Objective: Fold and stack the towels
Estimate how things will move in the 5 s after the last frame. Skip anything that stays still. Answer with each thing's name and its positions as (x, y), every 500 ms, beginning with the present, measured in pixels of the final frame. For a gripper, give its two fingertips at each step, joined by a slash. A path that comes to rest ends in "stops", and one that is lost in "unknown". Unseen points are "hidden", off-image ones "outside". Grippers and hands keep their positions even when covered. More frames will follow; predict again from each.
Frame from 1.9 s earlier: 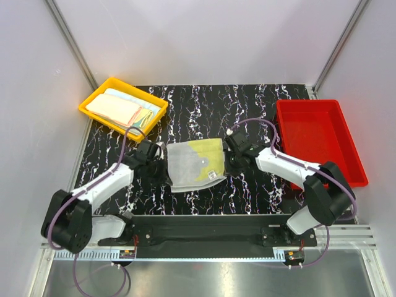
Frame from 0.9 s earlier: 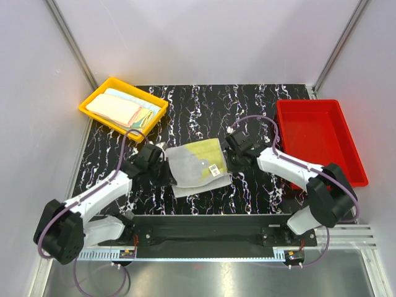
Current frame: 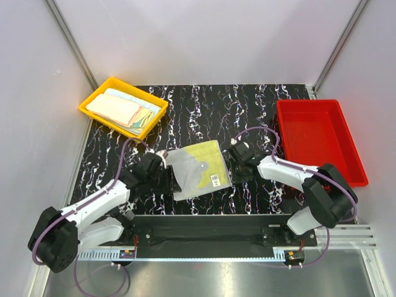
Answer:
yellow and grey towel: (197, 170) (197, 170) (203, 172) (205, 173) (207, 172) (209, 172) stops
robot's left gripper: (174, 191)/(180, 190) (167, 162)/(173, 160) (170, 160)/(176, 158) (174, 155)/(180, 154) (178, 158)/(183, 157) (180, 153)/(186, 152) (178, 153)/(183, 154) (176, 149)/(182, 151) (176, 150)/(182, 151) (177, 152)/(182, 153) (181, 151)/(181, 151)
robot's right gripper: (234, 182)/(234, 181) (230, 181)/(231, 181) (236, 184)/(238, 184) (230, 178)/(231, 178) (237, 186)/(238, 187) (233, 179)/(242, 180) (220, 143)/(227, 140) (224, 144)/(229, 142) (225, 144)/(227, 142) (226, 144)/(226, 144) (229, 143)/(229, 143)

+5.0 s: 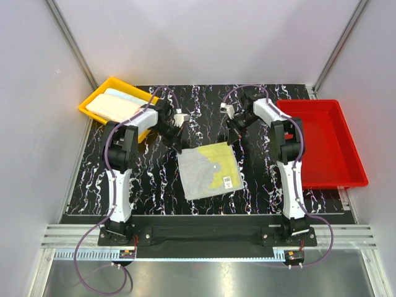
yellow and grey towel: (210, 171) (213, 152) (213, 142) (214, 141) (214, 145) (214, 148) (214, 150) stops
robot's left gripper: (181, 152)/(181, 152) (185, 135)/(185, 135) (186, 124)/(186, 124) (188, 132)/(188, 132) (188, 135)/(188, 135) (187, 149)/(187, 149) (186, 155)/(188, 157) (192, 158)/(196, 159) (188, 155)/(193, 156) (182, 160)/(189, 159) (184, 166)/(191, 163)
robot's right gripper: (229, 144)/(229, 144) (233, 126)/(233, 126) (235, 117)/(235, 117) (240, 119)/(240, 119) (243, 127)/(243, 127) (242, 141)/(242, 141) (244, 149)/(245, 148) (240, 148)/(242, 147) (240, 154)/(244, 154) (238, 159)/(244, 161) (235, 159)/(241, 162)

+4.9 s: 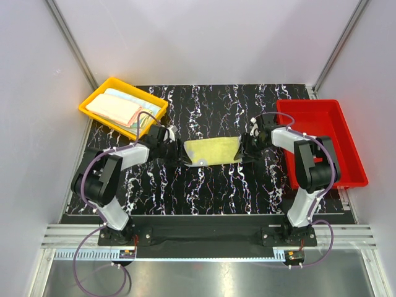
yellow and grey towel: (213, 152) (213, 152) (213, 152) (213, 148) (212, 141) (212, 137) (214, 137) (215, 140) (215, 142) stops
robot's left gripper: (184, 165)/(191, 163) (184, 166)/(191, 163) (187, 165)/(189, 165) (190, 157)/(190, 157) (186, 132)/(186, 132) (184, 129)/(184, 129) (189, 139)/(189, 139) (196, 147)/(196, 147) (193, 152)/(193, 152) (190, 155)/(190, 155) (190, 159)/(192, 158)
robot's right gripper: (235, 159)/(242, 162) (235, 160)/(239, 162) (236, 161)/(237, 162) (235, 153)/(235, 153) (229, 125)/(229, 125) (227, 118)/(227, 118) (233, 121)/(233, 121) (237, 139)/(237, 139) (240, 140)/(240, 140) (239, 146)/(239, 146) (239, 145)/(240, 146)

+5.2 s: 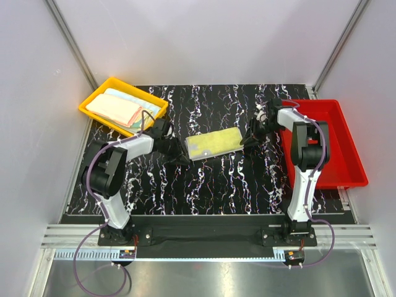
yellow and grey towel: (214, 144) (214, 144) (214, 144) (214, 144) (216, 148) (217, 152) (217, 152) (217, 155) stops
robot's left gripper: (185, 163)/(189, 161) (193, 135)/(197, 133) (192, 147)/(196, 145) (198, 144)/(202, 143) (196, 162)/(200, 161) (193, 133)/(197, 132) (196, 156)/(200, 154) (195, 159)/(198, 157) (187, 149)/(193, 147) (188, 156)/(194, 153) (194, 155)/(199, 153)
robot's right gripper: (241, 144)/(244, 146) (239, 130)/(240, 130) (234, 130)/(234, 130) (235, 127)/(236, 128) (235, 147)/(235, 148) (237, 158)/(238, 159) (227, 153)/(228, 154) (224, 164)/(224, 165) (226, 163)/(227, 163) (229, 153)/(231, 154) (230, 152)/(231, 153)

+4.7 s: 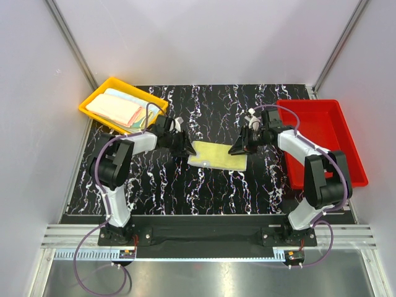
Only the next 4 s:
yellow and grey towel: (218, 156) (214, 156) (205, 154) (174, 143) (143, 126) (126, 113) (122, 111) stops
robot's left gripper: (190, 156)/(196, 154) (198, 156)/(199, 156) (181, 151)/(181, 151) (155, 138)/(155, 138) (117, 111)/(117, 111) (107, 96)/(107, 96) (85, 102)/(104, 100) (121, 100)/(141, 98) (164, 133)/(178, 138)
robot's right gripper: (229, 152)/(231, 153) (230, 153)/(232, 153) (230, 152)/(232, 152) (230, 151)/(231, 152) (229, 150)/(231, 150) (229, 149)/(231, 150) (231, 148)/(234, 149) (232, 137)/(246, 141) (248, 121)/(265, 124)

